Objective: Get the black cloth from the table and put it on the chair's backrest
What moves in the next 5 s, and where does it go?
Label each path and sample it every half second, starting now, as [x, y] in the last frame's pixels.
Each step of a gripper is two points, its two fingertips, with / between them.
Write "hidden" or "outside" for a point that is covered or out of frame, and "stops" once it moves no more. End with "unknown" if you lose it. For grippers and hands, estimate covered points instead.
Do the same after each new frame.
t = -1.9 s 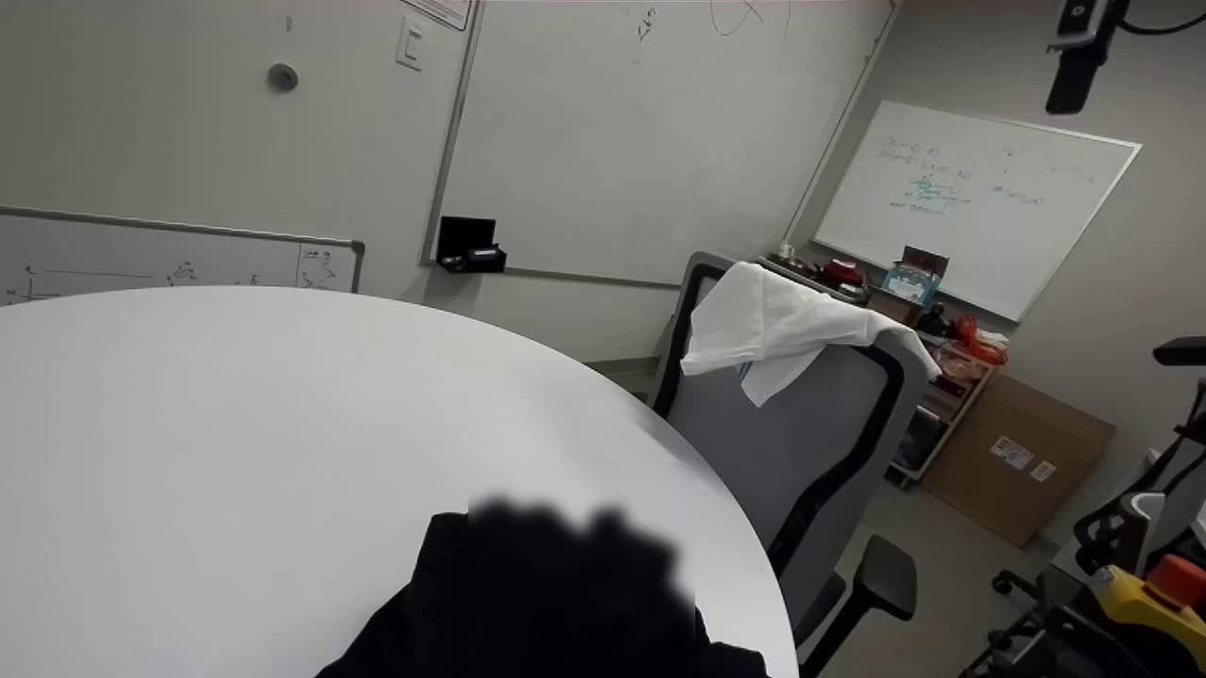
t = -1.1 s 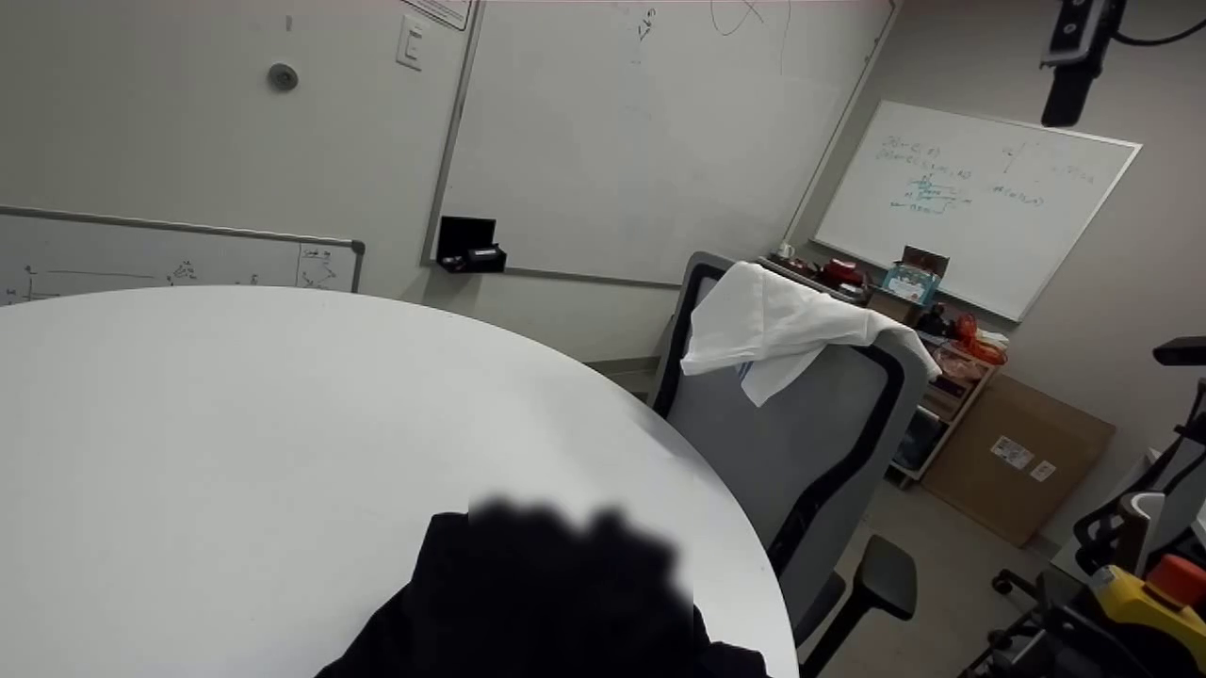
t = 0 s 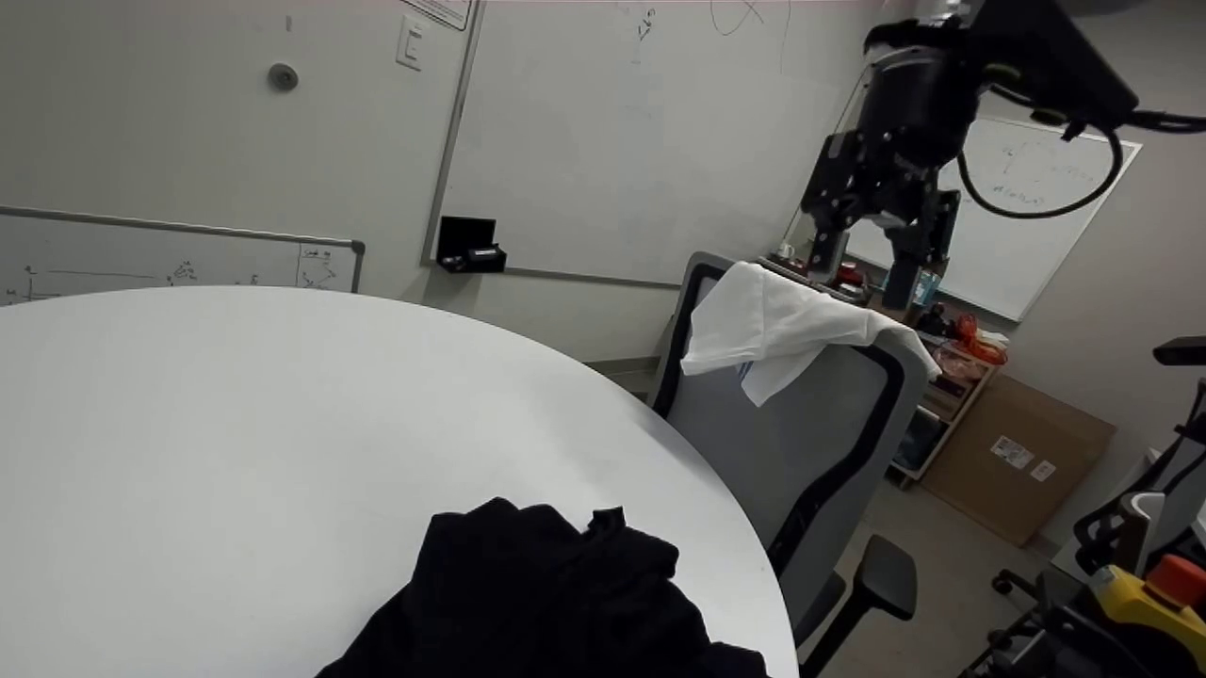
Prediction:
black cloth: [546, 612] [546, 612] [546, 612] [546, 612] [546, 612] [546, 612] [546, 612] [552, 599] [558, 584] [568, 538] [622, 461]
gripper: [892, 308]/[824, 283] [809, 380]/[729, 361] [755, 437]/[675, 420] [690, 471]/[609, 453] [643, 501]/[563, 483] [652, 531]/[572, 517] [631, 546]/[584, 540] [598, 532]/[596, 532] [601, 461]/[599, 461] [659, 321]/[657, 320] [730, 160]/[728, 158]

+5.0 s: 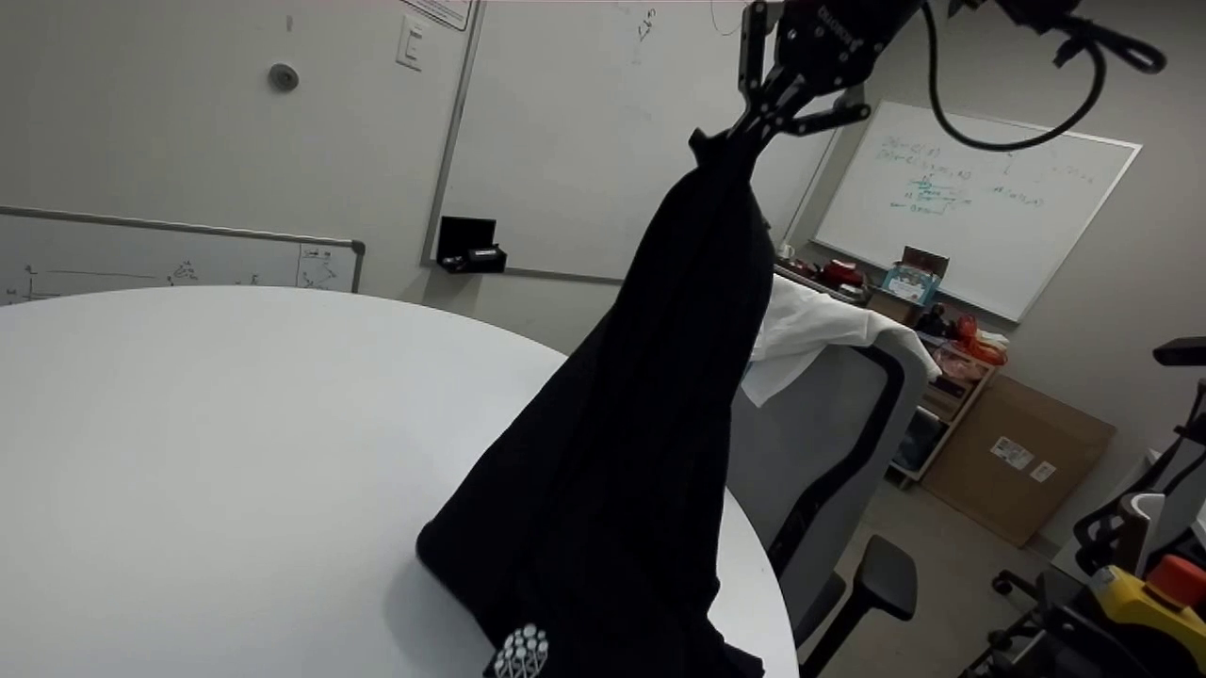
black cloth: [622, 461] [675, 364] [715, 312] [786, 271] [815, 264] [818, 290] [810, 306] [801, 323] [793, 340] [785, 356] [778, 373]
gripper: [730, 160]/[728, 158] [805, 15]/[803, 13] outside outside outside outside [956, 37]/[955, 36] [963, 107]/[962, 106] [962, 165]/[960, 163] [969, 173]/[948, 152] [984, 166]/[951, 134]

